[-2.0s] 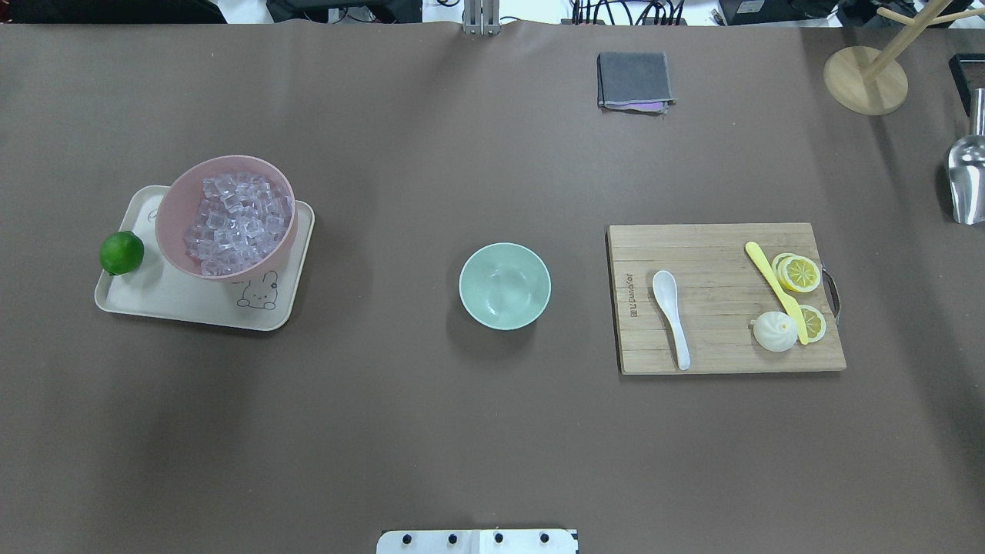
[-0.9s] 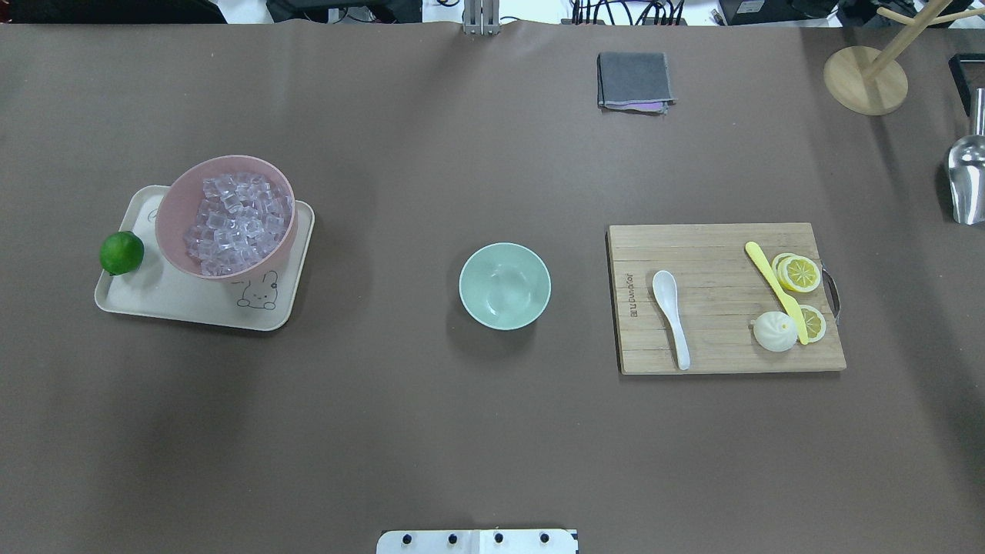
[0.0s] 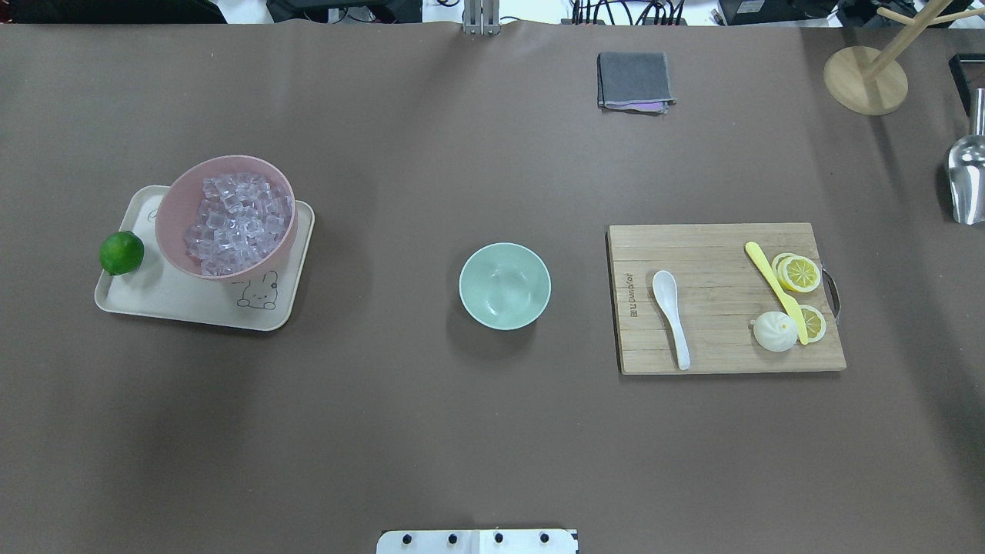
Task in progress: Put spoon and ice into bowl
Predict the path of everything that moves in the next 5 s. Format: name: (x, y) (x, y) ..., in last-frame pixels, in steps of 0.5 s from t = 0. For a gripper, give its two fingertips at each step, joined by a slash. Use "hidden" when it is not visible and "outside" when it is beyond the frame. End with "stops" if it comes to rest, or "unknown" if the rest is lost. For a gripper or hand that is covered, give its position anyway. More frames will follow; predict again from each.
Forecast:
robot's left gripper: outside outside outside outside outside/(32, 106) (77, 147)/(138, 138) (167, 187)/(227, 178) (212, 204)/(260, 197) (217, 209)/(260, 203) (219, 212)/(254, 208) (220, 217)/(254, 213)

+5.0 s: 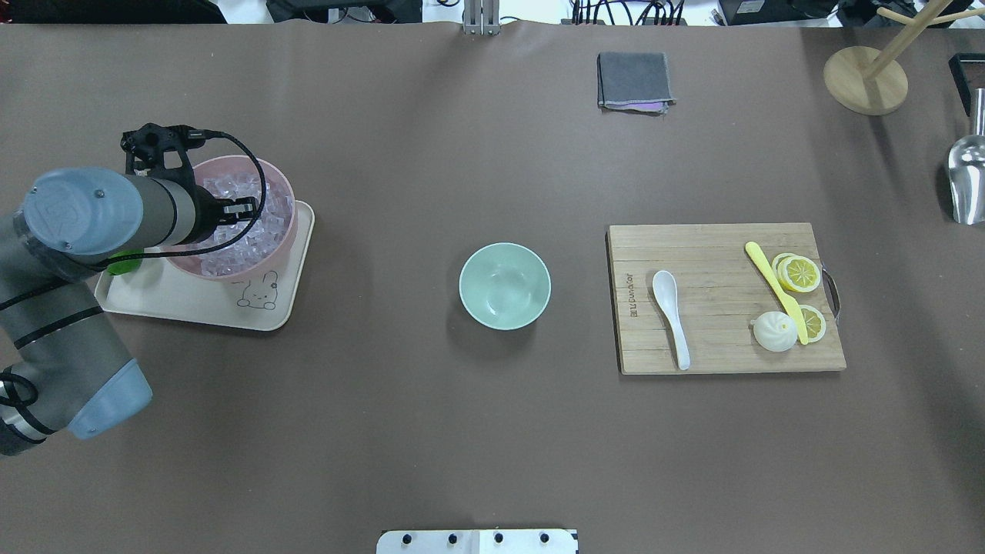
robot's left gripper: (220, 217)/(254, 213) (227, 222)/(253, 219) (220, 229)/(241, 227) (234, 226)/(234, 226) (235, 224)/(236, 224) (202, 222)/(245, 224) (206, 225)/(236, 228) (195, 231)/(224, 235) (197, 232)/(224, 237) stops

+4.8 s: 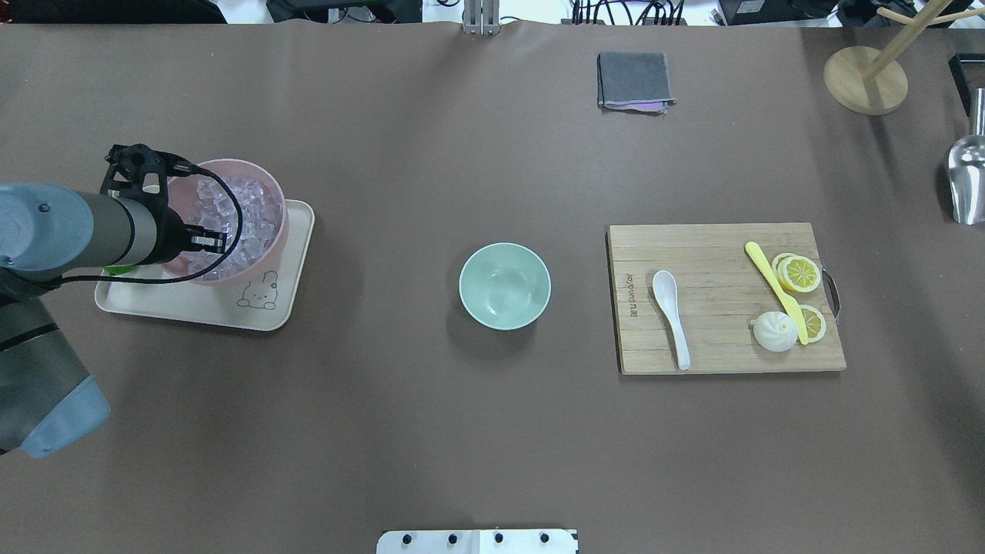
robot's left gripper: (202, 235)/(224, 239) (201, 236)/(223, 240) (203, 237)/(225, 240) (207, 237)/(225, 240) (217, 239)/(217, 239) (217, 239)/(217, 239) (215, 234)/(225, 236) (196, 215)/(227, 221) (201, 179)/(232, 185) stops

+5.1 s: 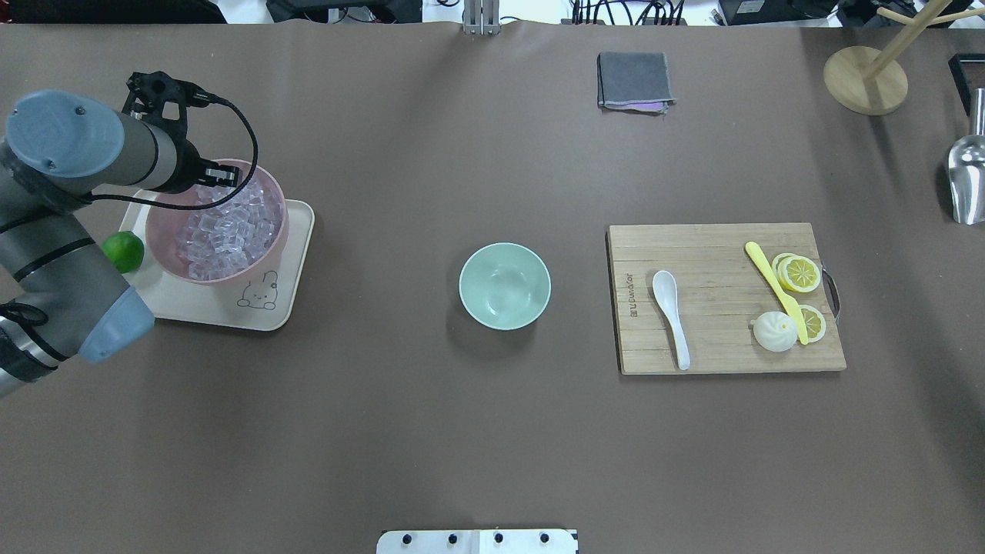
robot's left gripper: (202, 175)/(236, 181) (209, 177)/(231, 181) (209, 178)/(231, 182) (211, 178)/(232, 182) (214, 178)/(231, 181) (224, 183)/(224, 183) (204, 183)/(239, 189) stops

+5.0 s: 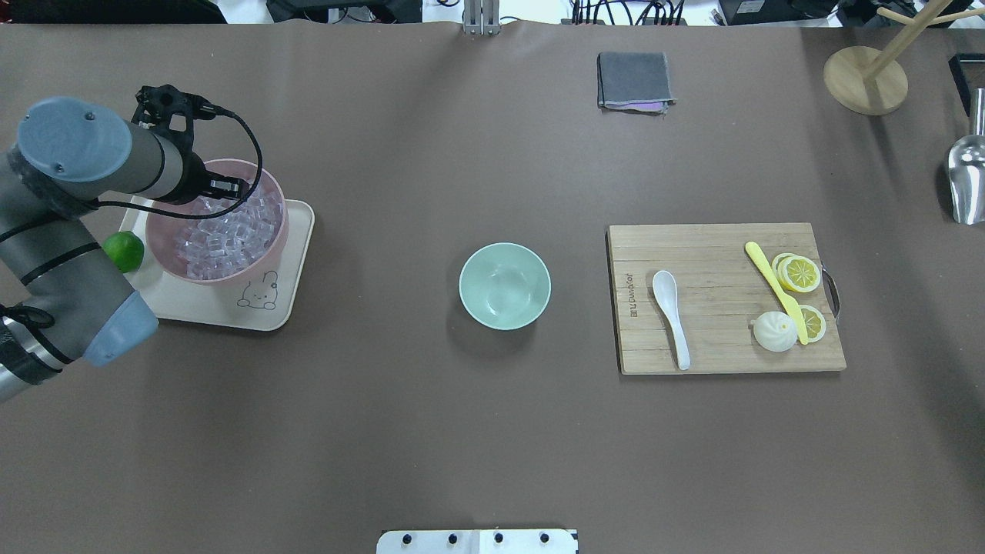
clump of clear ice cubes: (231, 231) (230, 234) (229, 235) (229, 235) (229, 235) (229, 235) (229, 235) (229, 235) (227, 237) (211, 219) (216, 155)
robot's left gripper: (207, 189)/(242, 195) (208, 190)/(241, 196) (223, 194)/(224, 195) (221, 195)/(232, 197) (203, 195)/(241, 202) (187, 208)/(242, 218) (194, 222)/(249, 231) (200, 224)/(251, 232) (207, 224)/(251, 232) (188, 208)/(233, 214) (189, 144)/(237, 147)

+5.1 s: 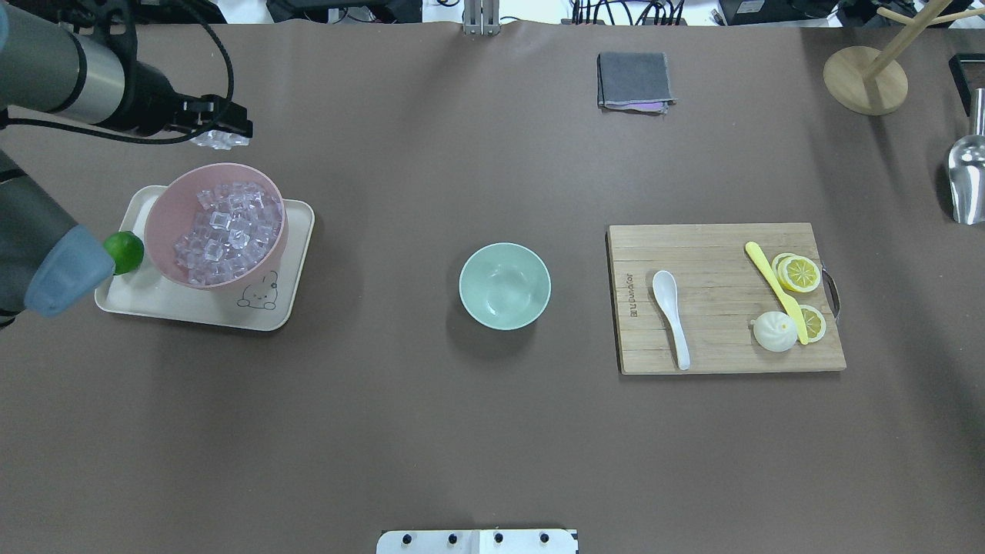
clump of clear ice cubes: (220, 138) (300, 122) (438, 189) (491, 235) hidden hidden hidden (500, 302) stops
robot's left gripper: (202, 130)/(251, 131) (324, 129)/(373, 119) (440, 202)/(490, 192) (480, 235)/(529, 227) (482, 246)/(529, 239) (486, 257)/(536, 251) (467, 248)/(532, 244) (399, 188)/(470, 199) (364, 166)/(435, 178) stops
robot's right gripper: outside outside (936, 178)/outside (829, 212)/(895, 219) (766, 246)/(830, 250) (742, 264)/(805, 264) (696, 291)/(758, 291) (649, 306)/(708, 302) (651, 315)/(705, 306) (655, 325)/(703, 316) (655, 327)/(695, 320)

